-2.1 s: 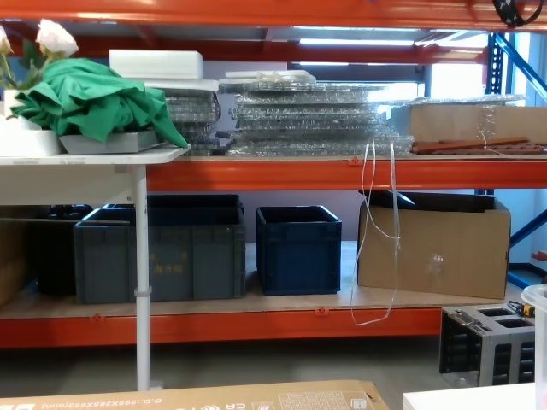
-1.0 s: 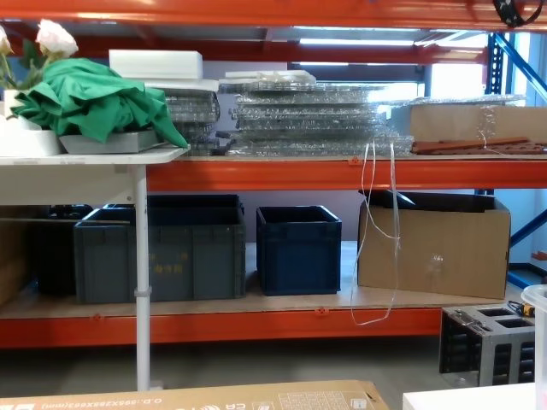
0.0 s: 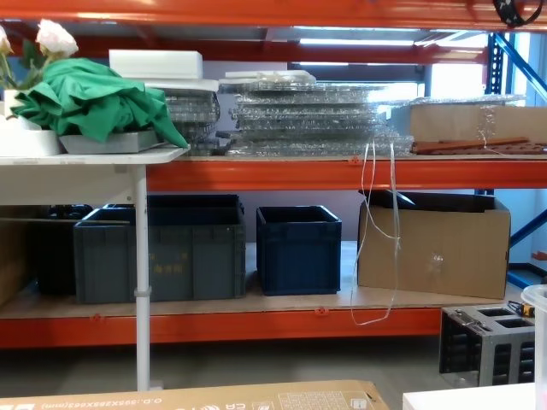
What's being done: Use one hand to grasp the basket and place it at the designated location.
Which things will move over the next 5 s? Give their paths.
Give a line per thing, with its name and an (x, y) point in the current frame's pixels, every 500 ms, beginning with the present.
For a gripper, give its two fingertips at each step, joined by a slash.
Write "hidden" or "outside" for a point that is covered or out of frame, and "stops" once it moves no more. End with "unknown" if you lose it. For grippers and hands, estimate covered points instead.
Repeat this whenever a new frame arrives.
clear plastic basket with red handle: (540, 342) (540, 342) (540, 342) (540, 342) (540, 342) (540, 341) (537, 331) (531, 309) (525, 287) (512, 280) (493, 286)

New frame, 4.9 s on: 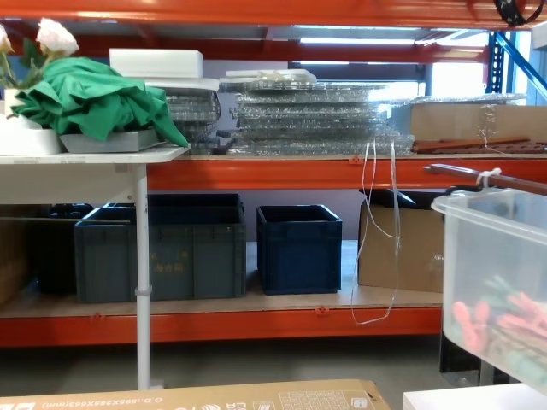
clear plastic basket with red handle: (498, 283) (473, 297) (450, 307) (429, 314) (402, 325) (370, 337) (337, 348) (324, 362) (319, 371) (311, 379) (312, 385)
black two-finger gripper: outside outside (509, 231)/(510, 223) (479, 248)/(478, 238) (448, 278)/(444, 266) (413, 301)/(405, 288) (373, 329)/(364, 312) (353, 375)/(341, 354) (336, 400)/(326, 380) (330, 408)/(320, 401) (333, 408)/(322, 408)

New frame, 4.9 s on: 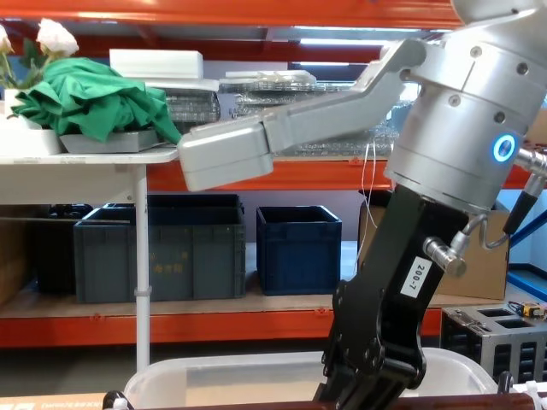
clear plastic basket with red handle: (311, 384) (316, 390) (319, 393) (320, 395) stops
black two-finger gripper: (332, 408)/(321, 408) (337, 408)/(327, 408) (340, 408)/(329, 408) (340, 408)/(330, 408) (340, 408)/(330, 408) (340, 408)/(330, 408) (341, 408)/(328, 408) (345, 408)/(325, 405) (345, 408)/(321, 378) (337, 394)/(321, 331) (332, 347)/(320, 285)

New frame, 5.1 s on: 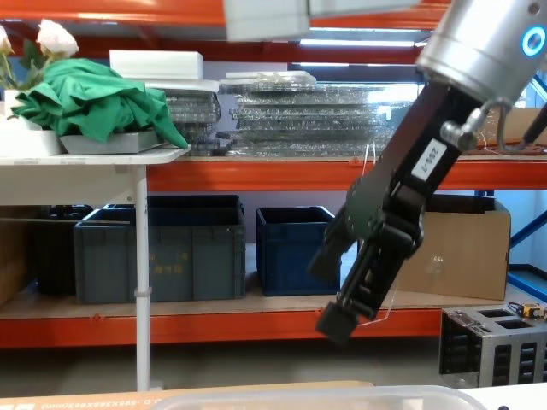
black two-finger gripper: (331, 337)/(320, 276) (329, 321)/(319, 264) (329, 338)/(318, 278) (331, 378)/(317, 310) (335, 408)/(317, 340) (345, 408)/(324, 361) (355, 408)/(330, 382) (362, 408)/(335, 400) (361, 408)/(337, 406) (359, 408)/(339, 408) (355, 408)/(340, 408)

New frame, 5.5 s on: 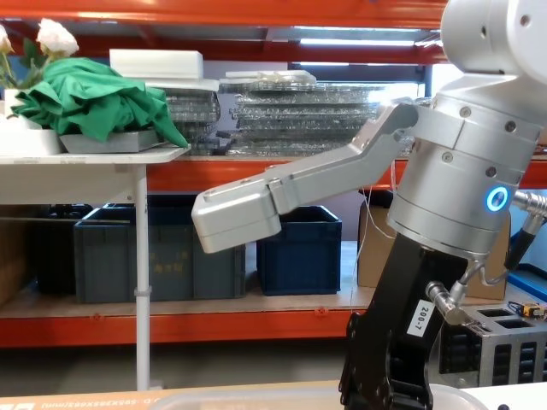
clear plastic basket with red handle: (320, 400) (317, 380) (334, 355) (371, 332) (415, 313) (459, 302) (494, 301) (523, 306) (541, 318) (540, 331) (540, 338)
black two-finger gripper: (351, 408)/(342, 408) (342, 397)/(336, 384) (345, 342)/(345, 327) (374, 276)/(378, 265) (431, 237)/(437, 230) (474, 223)/(484, 218) outside outside outside outside outside

